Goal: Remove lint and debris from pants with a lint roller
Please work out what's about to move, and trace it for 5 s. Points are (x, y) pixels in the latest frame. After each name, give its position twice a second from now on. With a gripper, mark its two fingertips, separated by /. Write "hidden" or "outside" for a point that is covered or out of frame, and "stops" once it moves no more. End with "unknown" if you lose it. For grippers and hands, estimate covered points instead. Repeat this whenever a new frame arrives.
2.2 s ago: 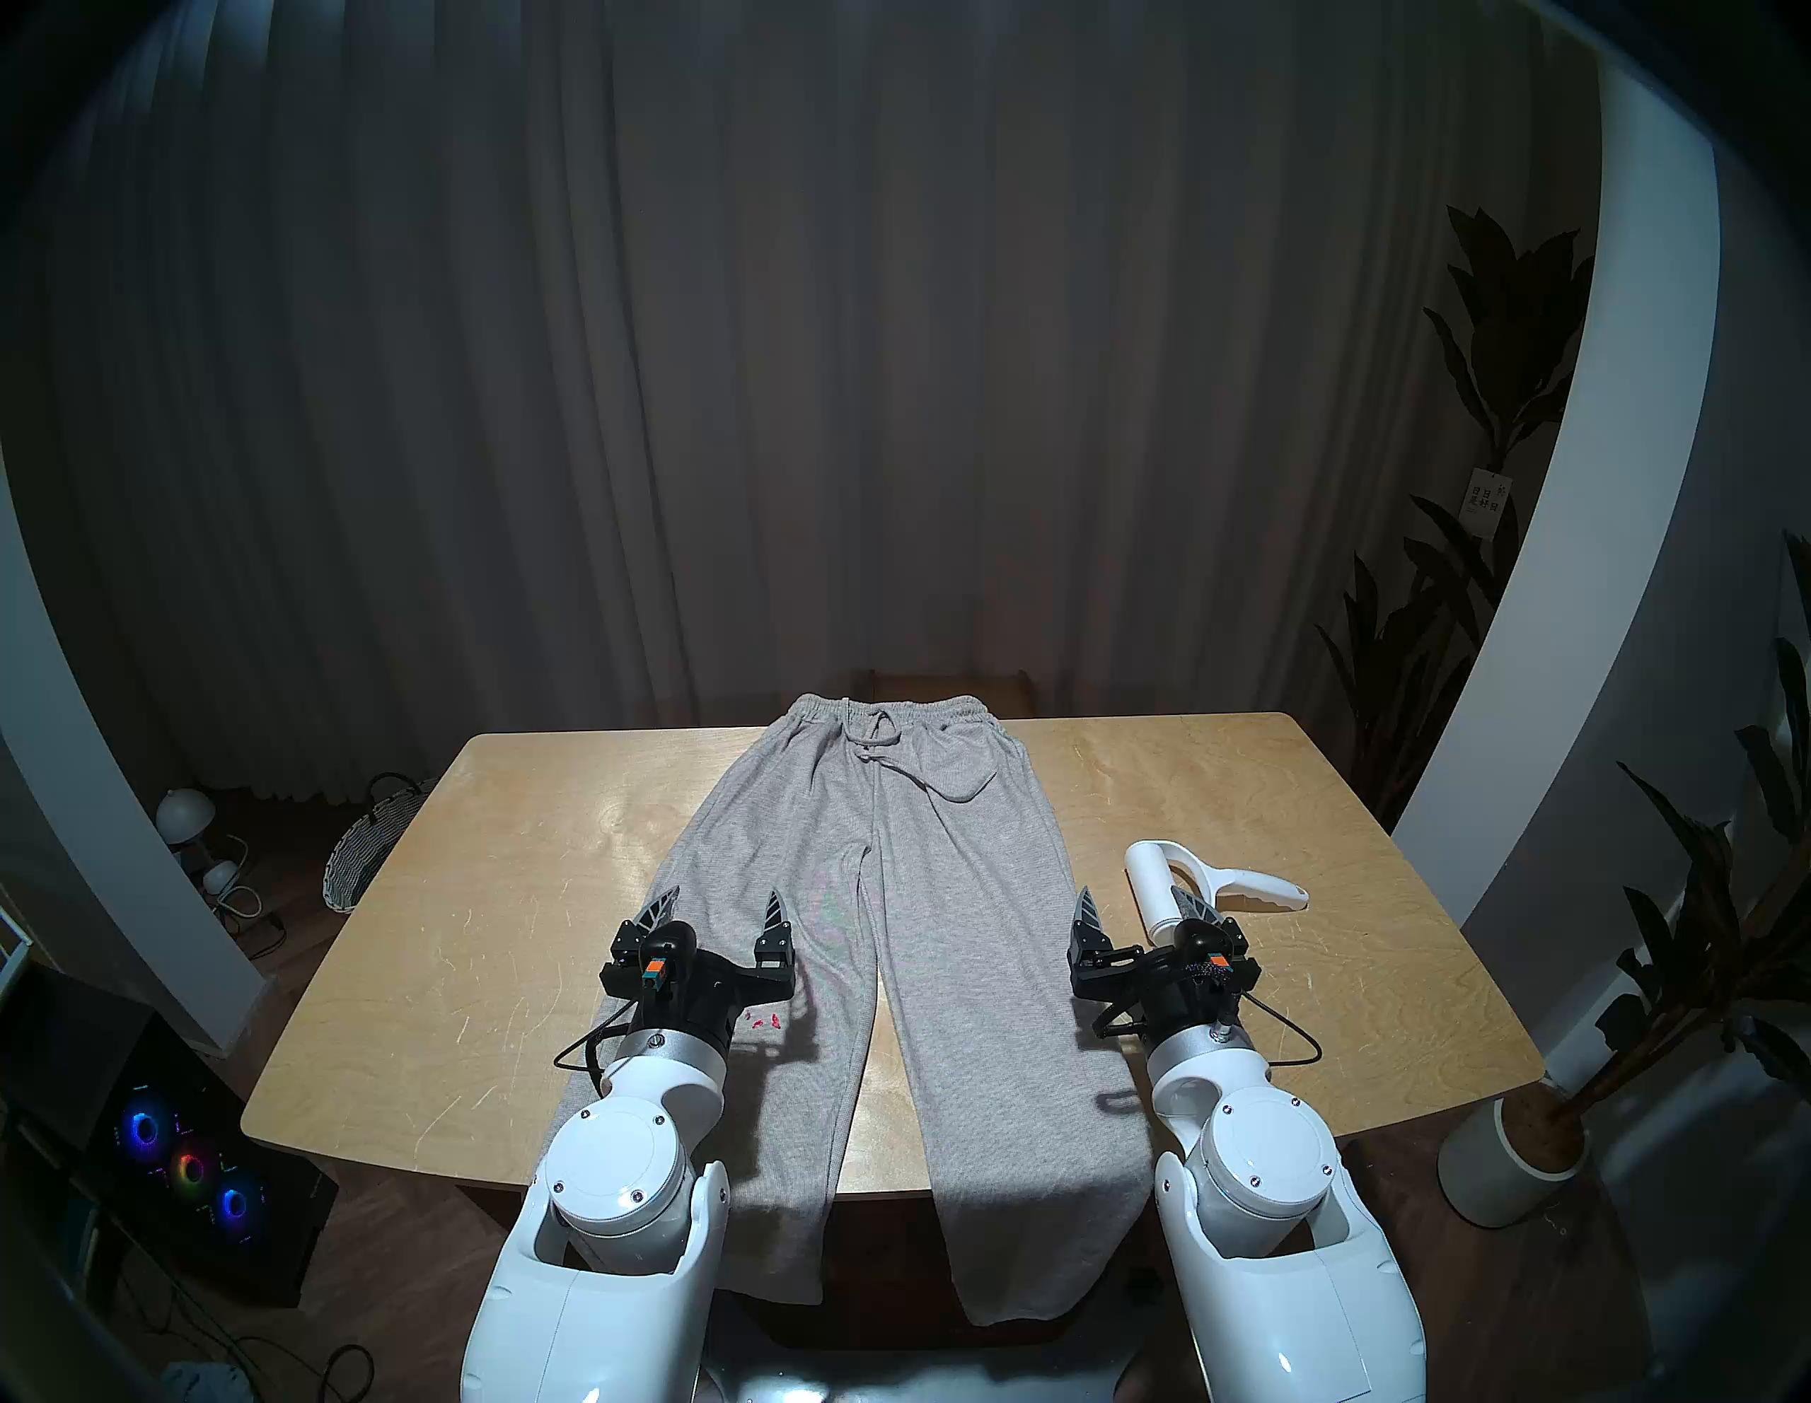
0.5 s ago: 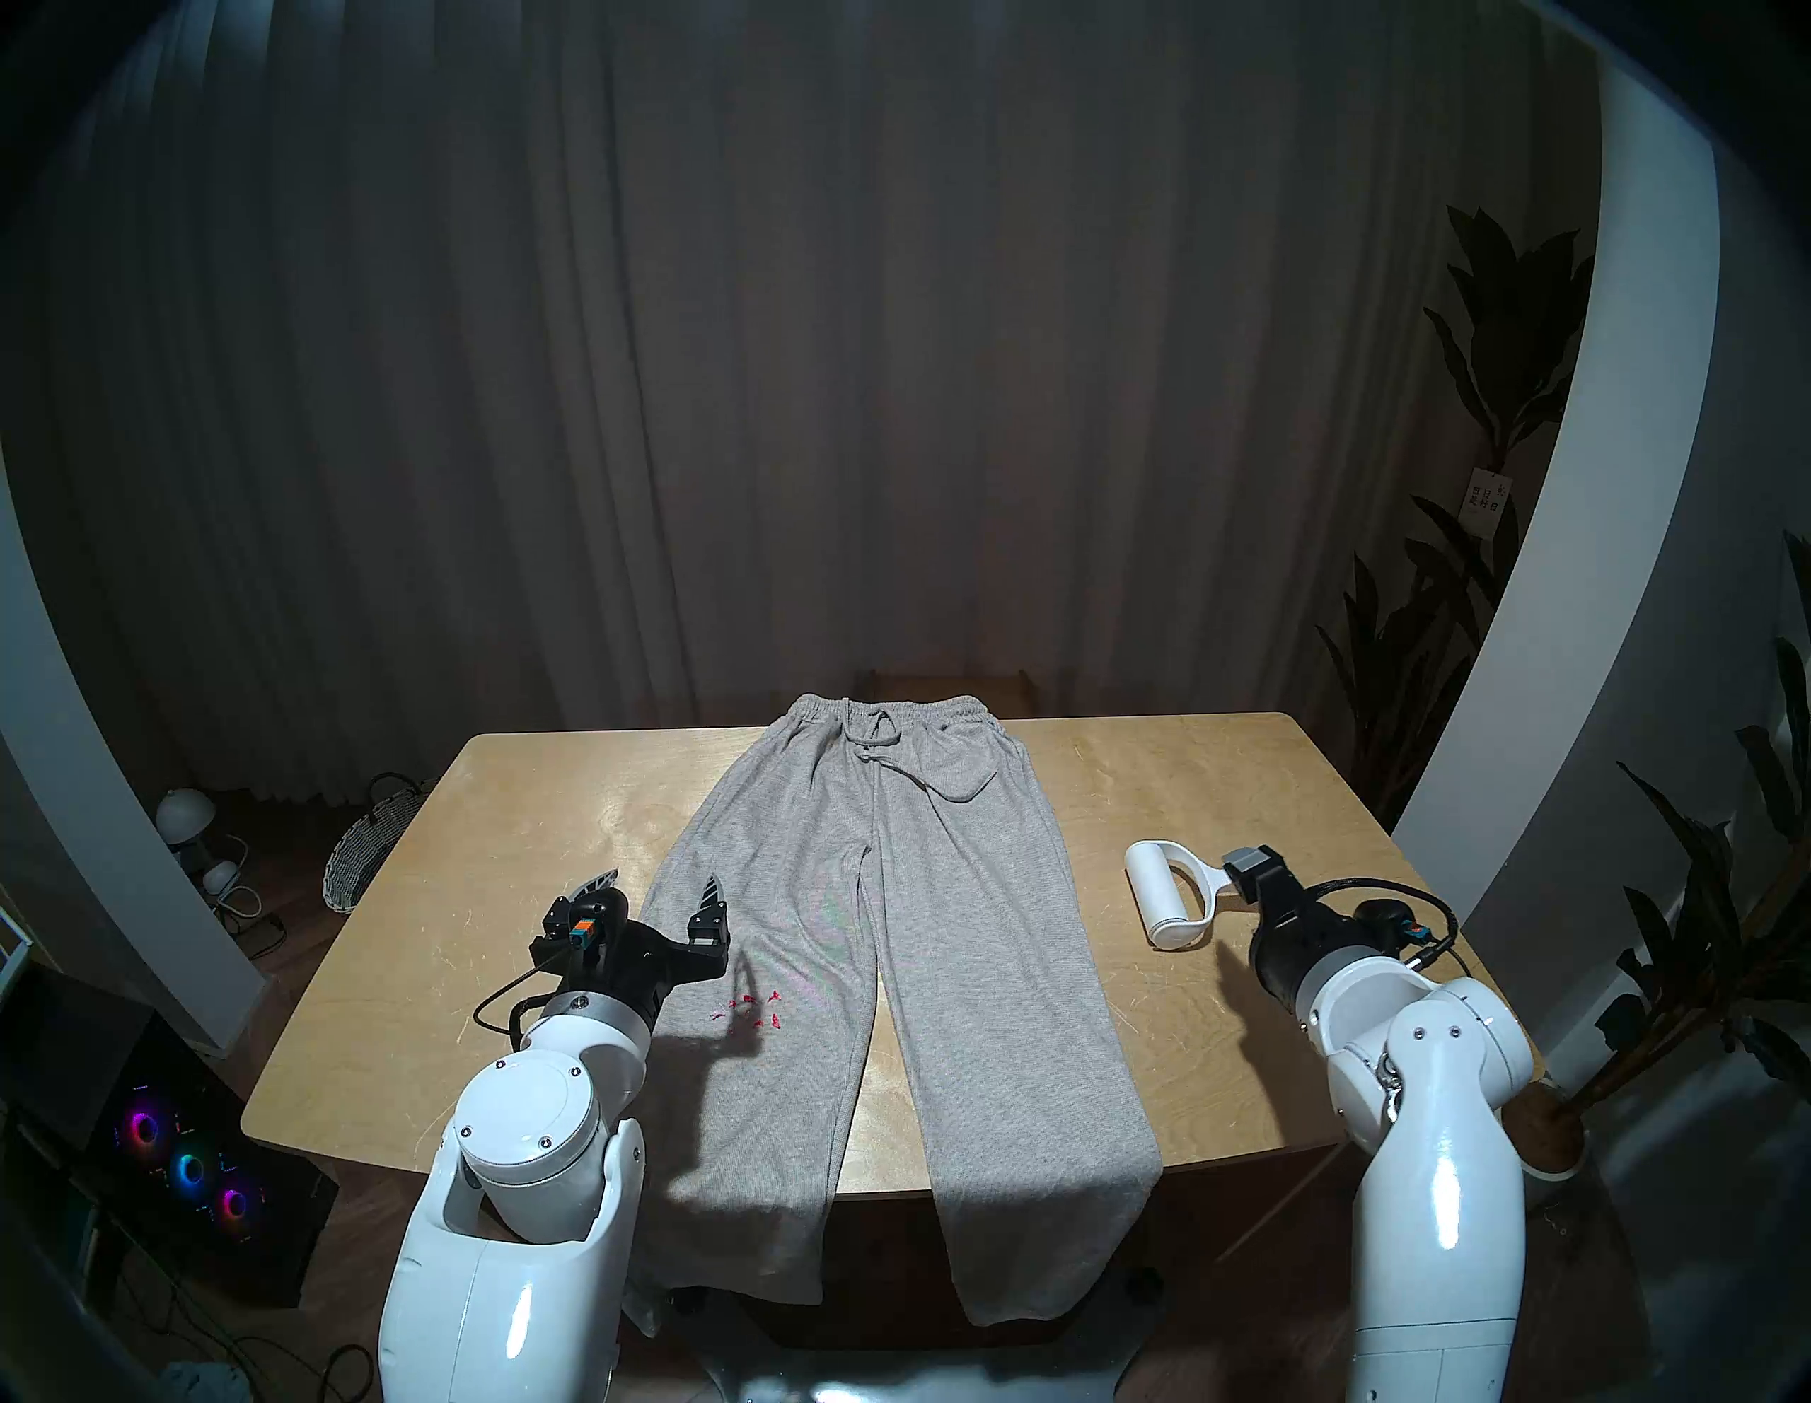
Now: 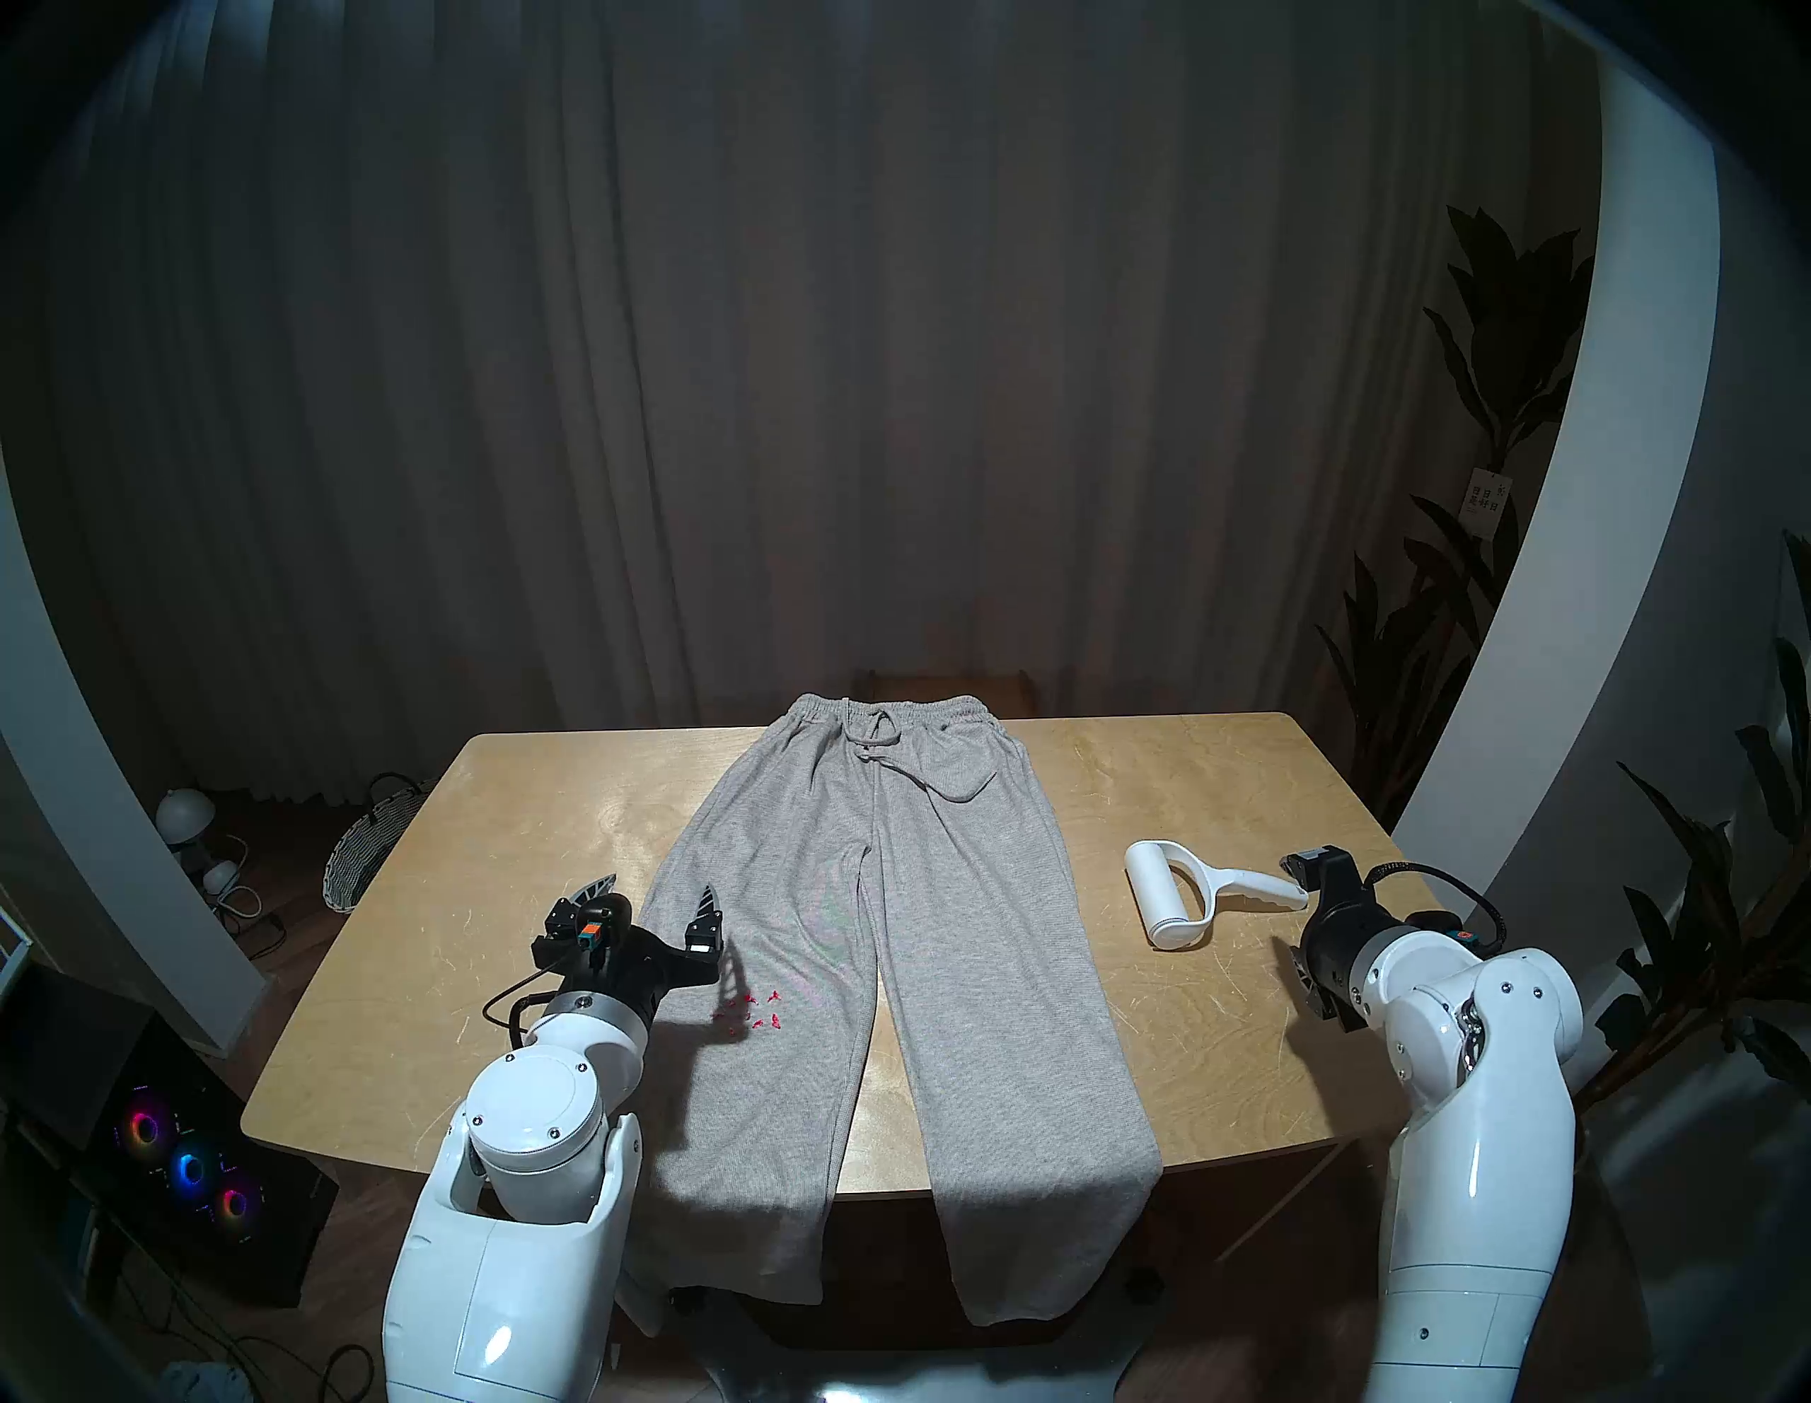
white lint roller: (1194, 888) (1194, 888) (1194, 888) (1194, 888) (1200, 887) (1208, 886) (1217, 881) (1172, 874) (1096, 874) (1012, 879) (895, 903)
robot's left gripper: (619, 879)/(704, 887) (628, 862)/(714, 868) (644, 853)/(730, 864) (647, 851)/(732, 862) (636, 851)/(723, 858) (627, 861)/(715, 864) (622, 858)/(711, 856) (605, 855)/(696, 847) (564, 885)/(657, 887) (497, 920)/(590, 938) (513, 953)/(601, 985)
robot's right gripper: (1288, 944)/(1279, 867) (1272, 946)/(1273, 869) (1265, 944)/(1277, 872) (1251, 920)/(1261, 851) (1228, 892)/(1232, 828) (1217, 872)/(1217, 851) (1239, 854)/(1240, 841) (1241, 808)/(1242, 799) (1153, 798)/(1154, 789) (1030, 831)/(1029, 822) (907, 848)/(904, 840)

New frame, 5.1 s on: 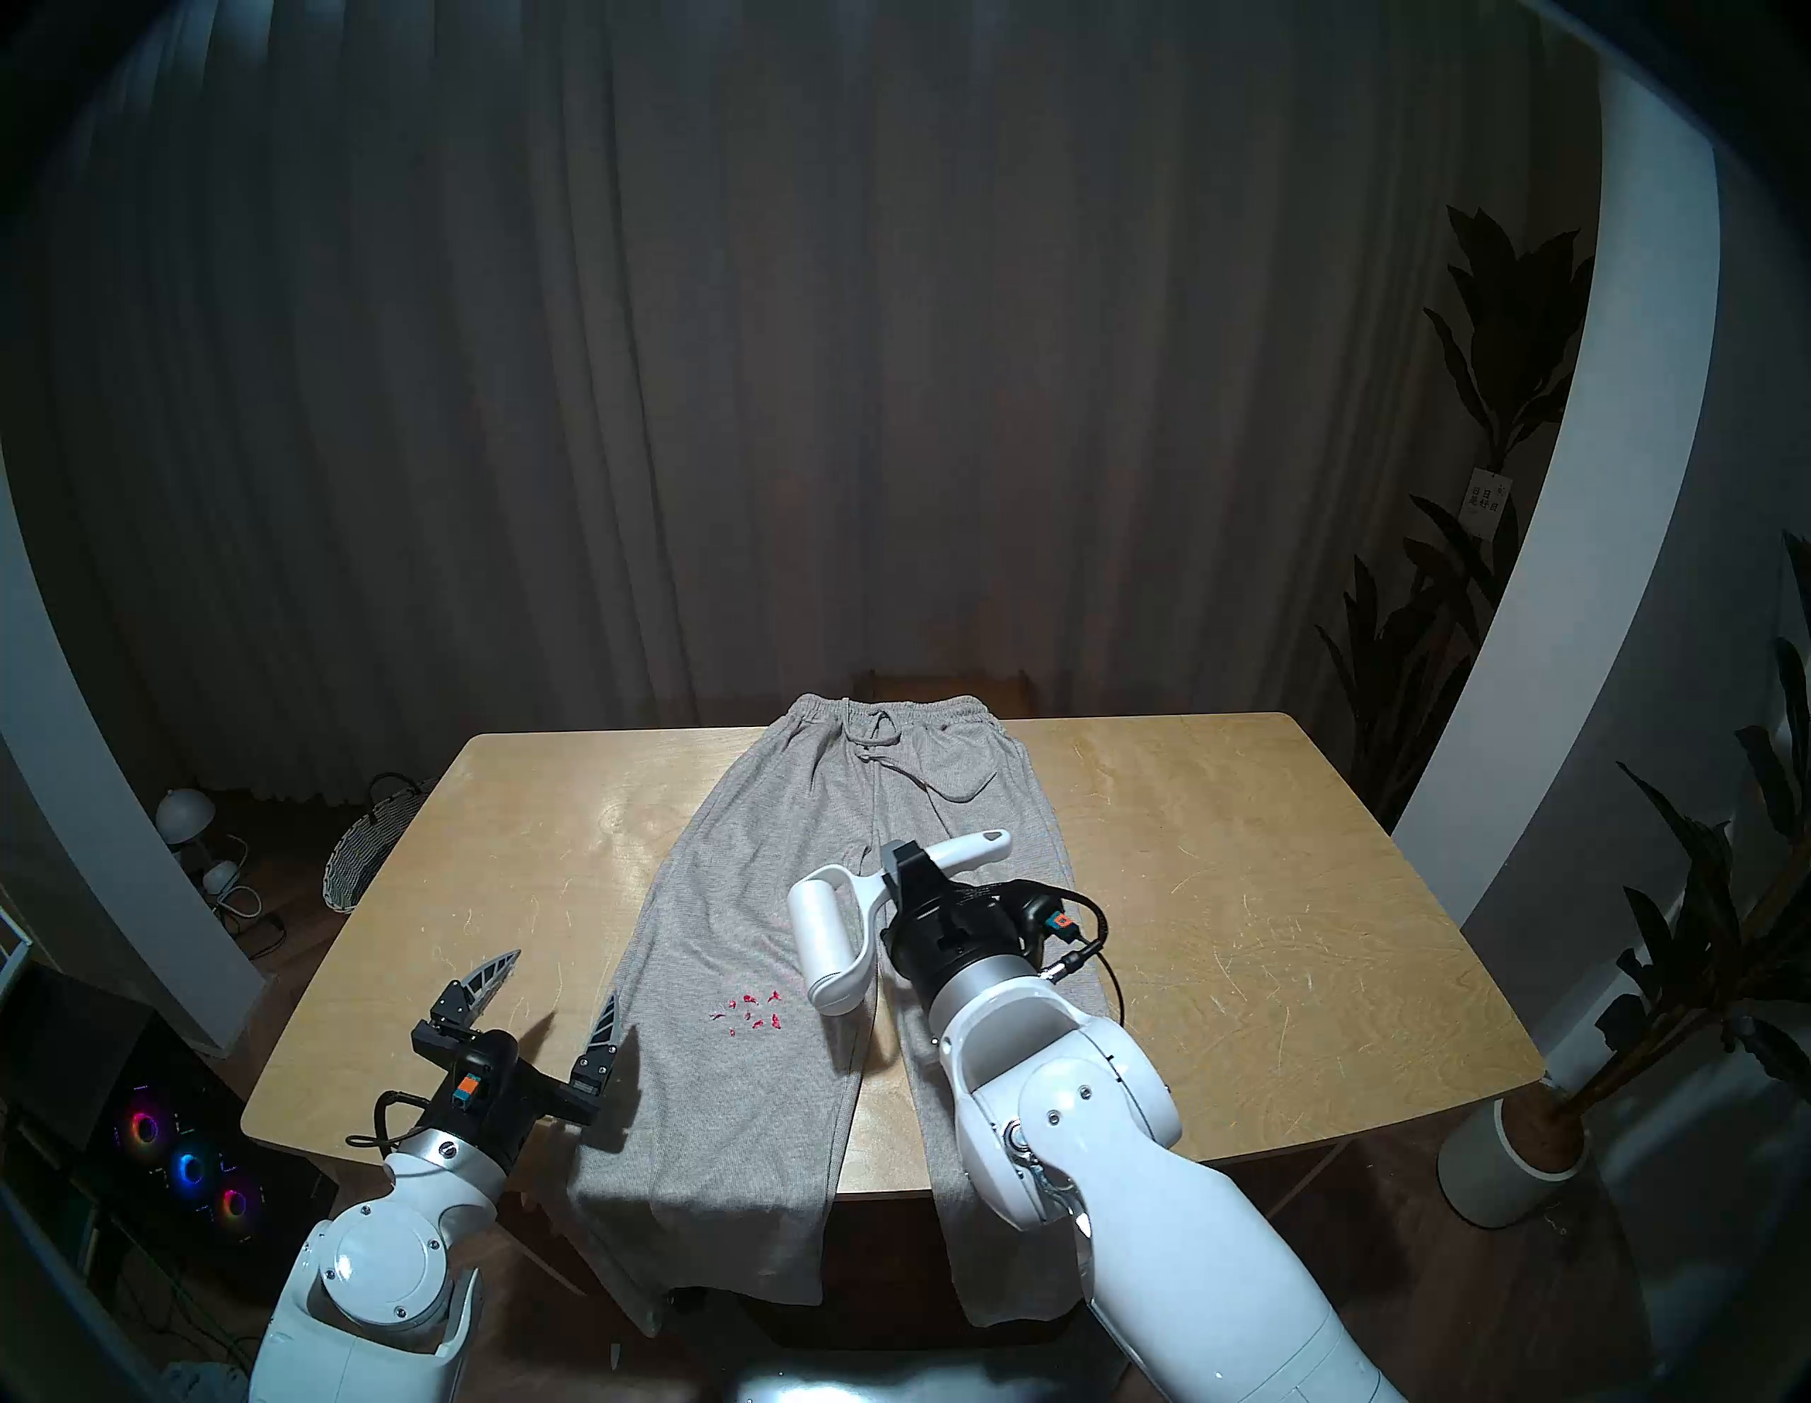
white lint roller: (872, 908) (833, 921) (794, 934) (756, 948) (746, 960) (736, 972) (723, 981) (716, 991) (718, 997) (725, 997) (732, 993)
robot's left gripper: (525, 956)/(611, 991) (538, 959)/(620, 1002) (520, 947)/(603, 988) (498, 955)/(586, 984) (483, 972)/(572, 990) (496, 966)/(584, 985) (514, 975)/(596, 1007) (532, 966)/(607, 1010) stops
robot's right gripper: (884, 852)/(880, 843) (820, 882)/(815, 874) (780, 882)/(775, 874) (766, 894)/(761, 886) (755, 899)/(752, 890) (768, 925)/(766, 917) (755, 937)/(753, 928) (747, 946)/(745, 937) (763, 966)/(759, 957) (771, 964)/(768, 956) (781, 955)/(777, 947)

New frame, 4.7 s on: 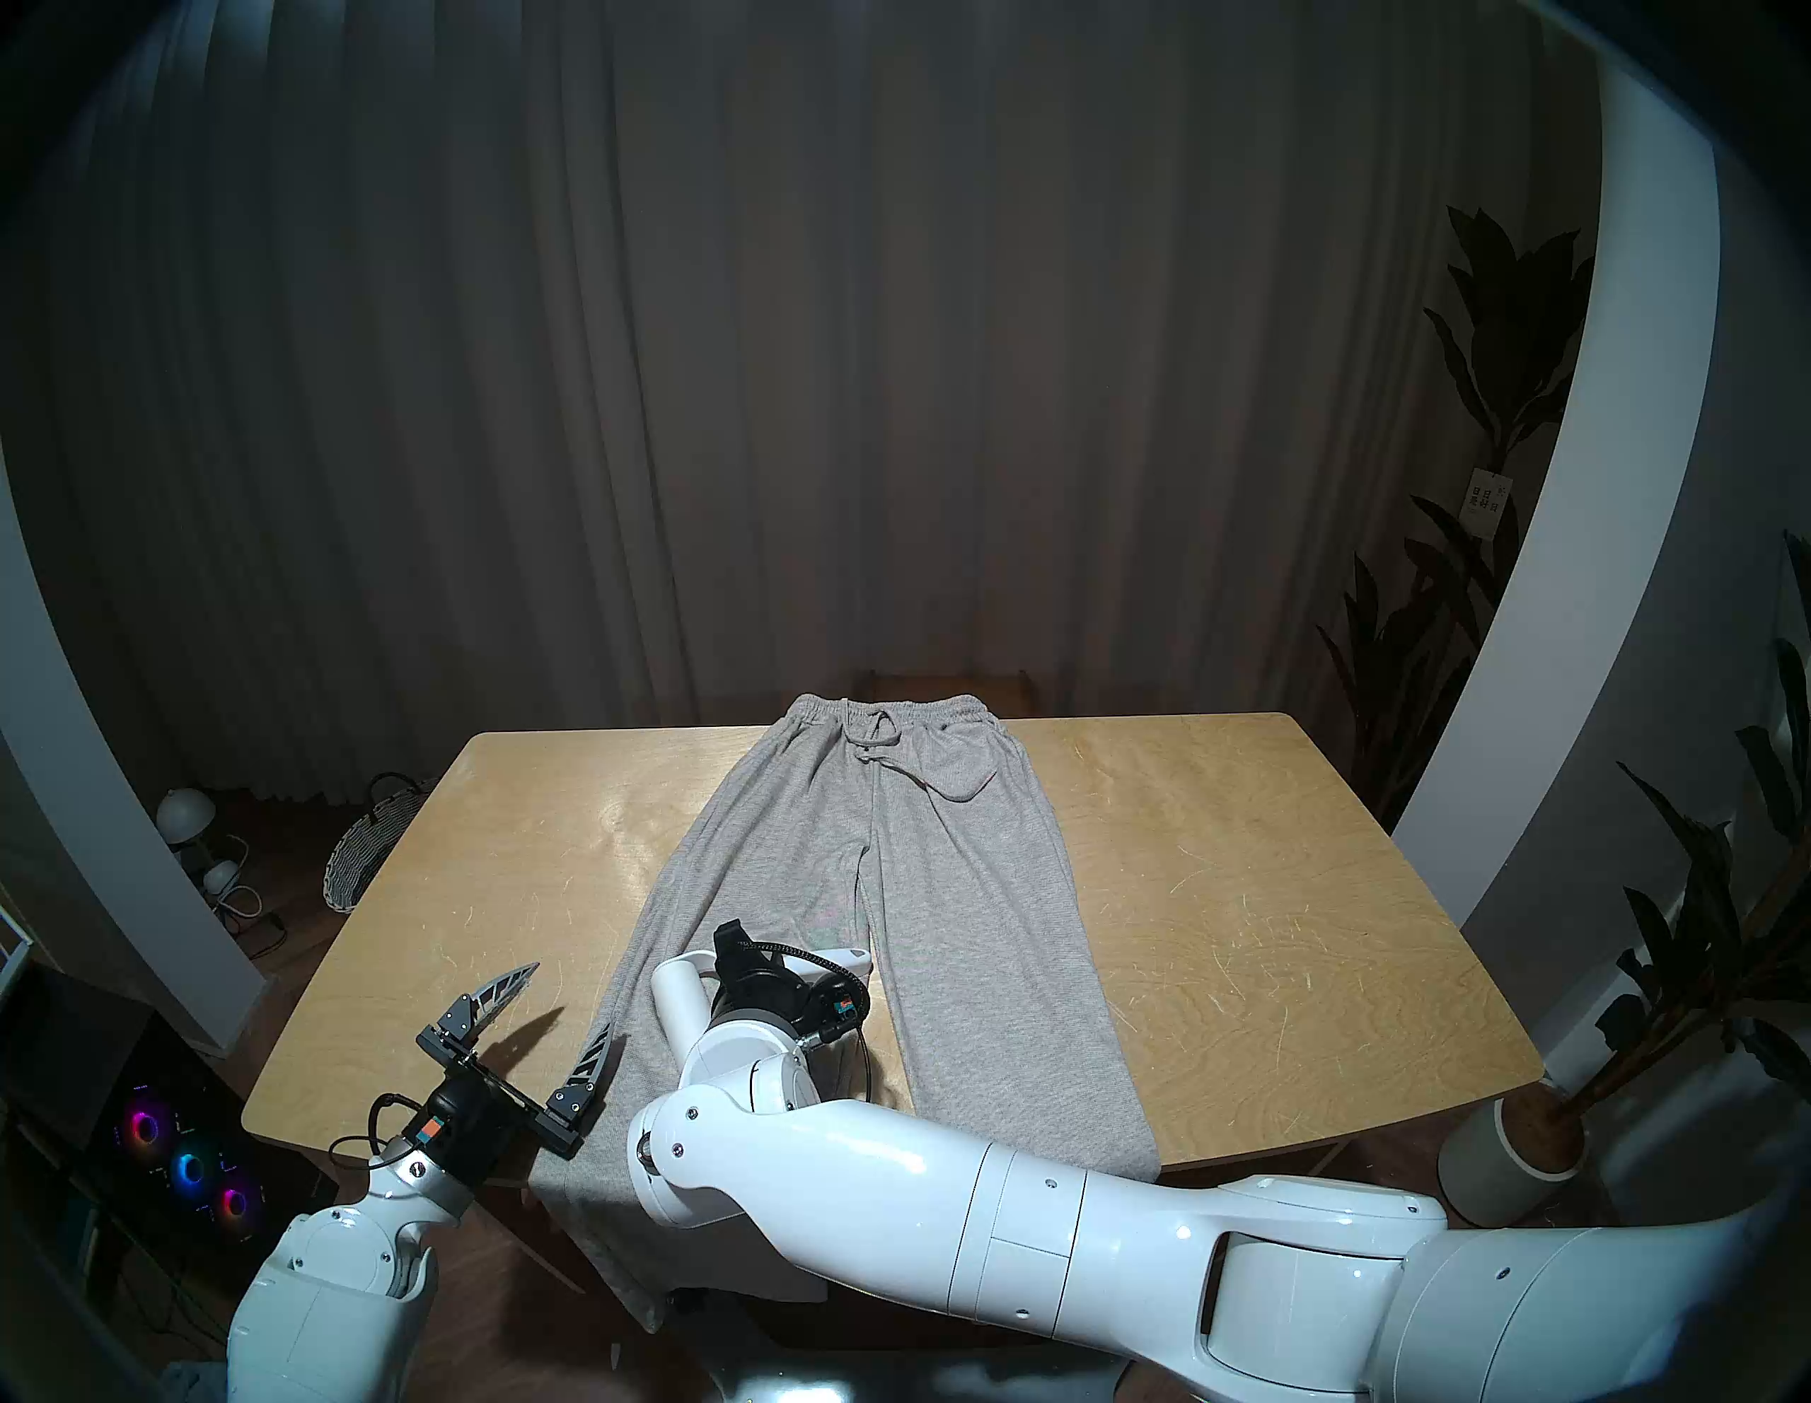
white lint roller: (727, 996) (736, 991) (754, 984) (785, 977) (822, 971) (869, 962) (921, 938) (942, 909) (1011, 880) (1116, 851) (1221, 823)
robot's left gripper: (543, 970)/(611, 1017) (540, 966)/(609, 1012) (541, 964)/(609, 1009) (543, 961)/(609, 1007) (546, 958)/(610, 1003) (546, 952)/(609, 996) (548, 942)/(609, 983) (564, 931)/(637, 976) (535, 916)/(613, 958) (518, 900)/(598, 940) (487, 729)/(579, 770)
robot's right gripper: (774, 962)/(771, 954) (778, 951)/(774, 944) (788, 941)/(783, 934) (813, 931)/(808, 925) (848, 925)/(843, 919) (891, 918)/(887, 912) (945, 902)/(942, 896) (968, 858)/(965, 853) (1013, 837)/(1012, 831) (1121, 798)/(1119, 792) (1258, 792)/(1258, 786)

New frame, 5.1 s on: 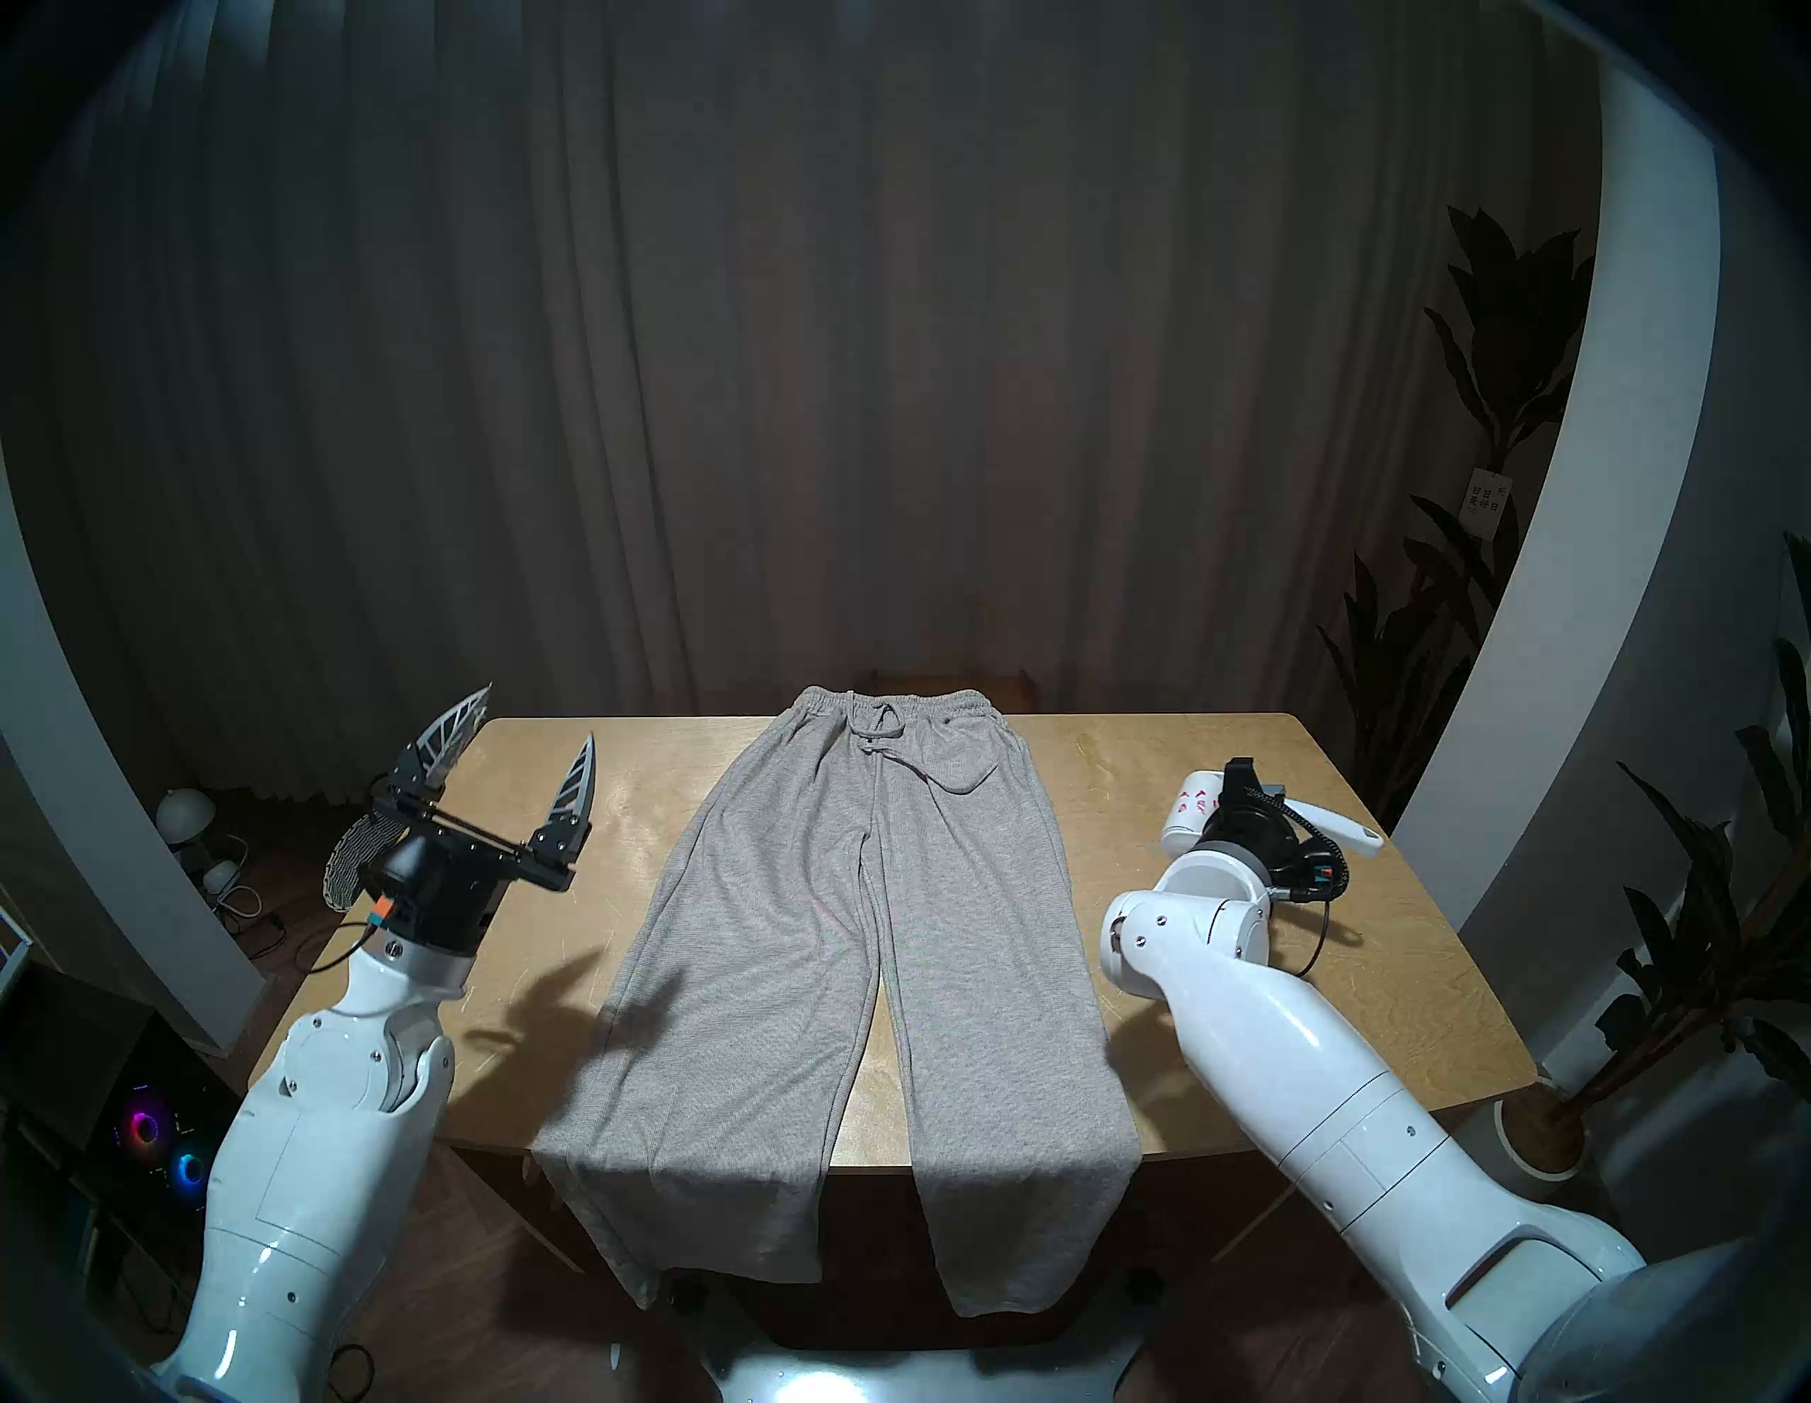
white lint roller: (1242, 818) (1264, 818) (1234, 813) (1217, 813) (1217, 817) (1228, 833) (1222, 850) (1212, 859) (1206, 862) stops
robot's left gripper: (493, 696)/(586, 737) (551, 626)/(641, 658) (524, 657)/(608, 675) (515, 708)/(596, 716) (513, 752)/(593, 752) (522, 770)/(602, 765) stops
robot's right gripper: (1278, 794)/(1277, 787) (1301, 793)/(1300, 787) (1240, 785)/(1239, 779) (1218, 788)/(1217, 782) (1200, 800)/(1199, 794) (1243, 784)/(1243, 778) (1219, 840)/(1220, 835) (1212, 834)/(1211, 828) (1218, 850)/(1215, 830) (1240, 902)/(1231, 837) (1284, 885)/(1261, 815)

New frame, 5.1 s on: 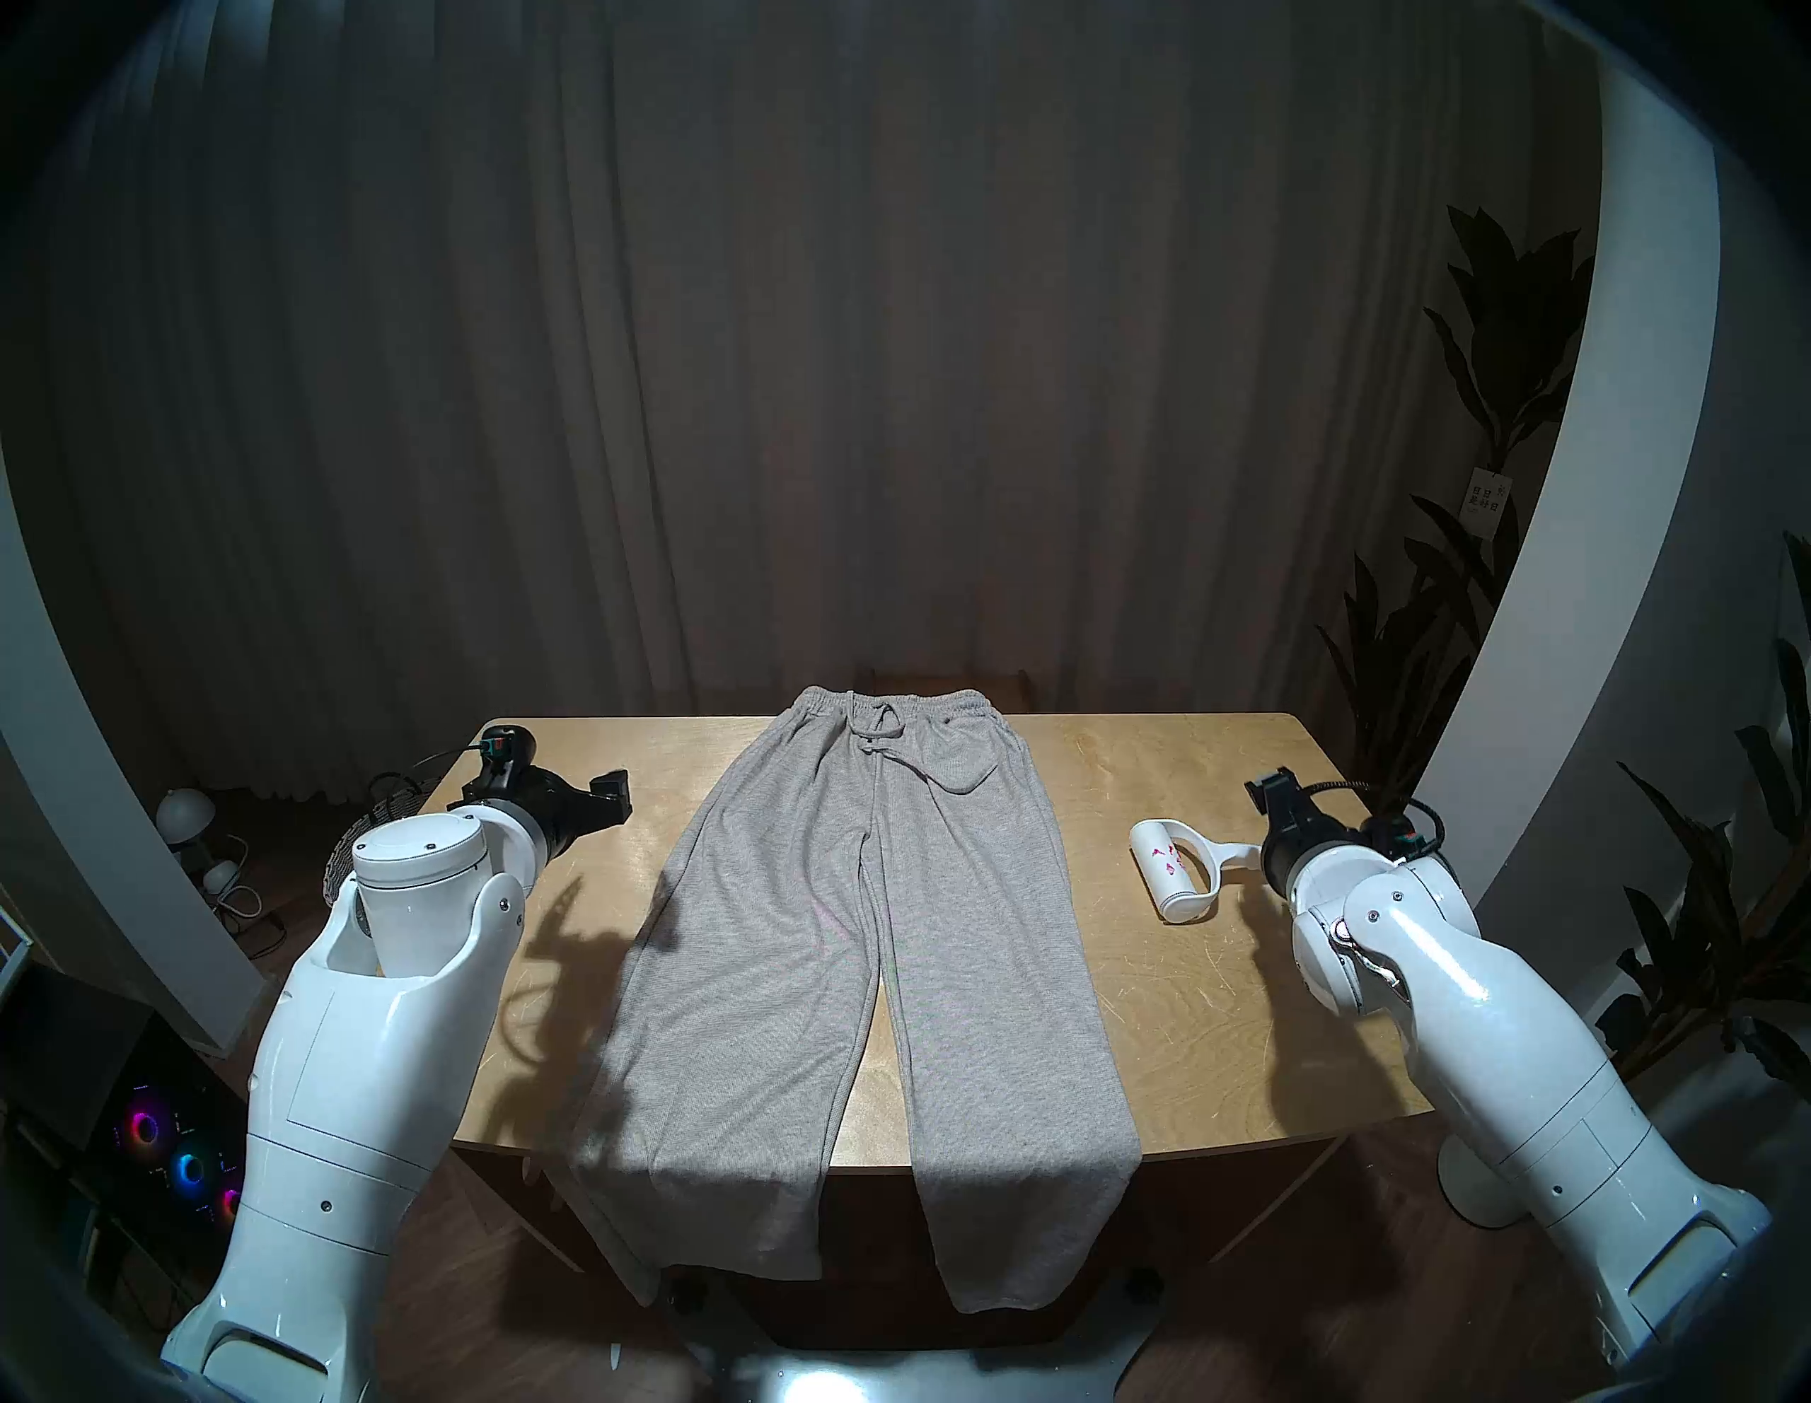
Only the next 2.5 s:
robot's left gripper: (538, 775)/(616, 773) (536, 756)/(616, 757) (530, 717)/(612, 720) (554, 732)/(635, 733) (587, 748)/(668, 748) (587, 707)/(669, 711)
robot's right gripper: (1285, 857)/(1257, 789) (1247, 727)/(1193, 684) (1226, 682)/(1161, 662) (1191, 655)/(1125, 647) (1183, 673)/(1118, 672) (1190, 668)/(1126, 665)

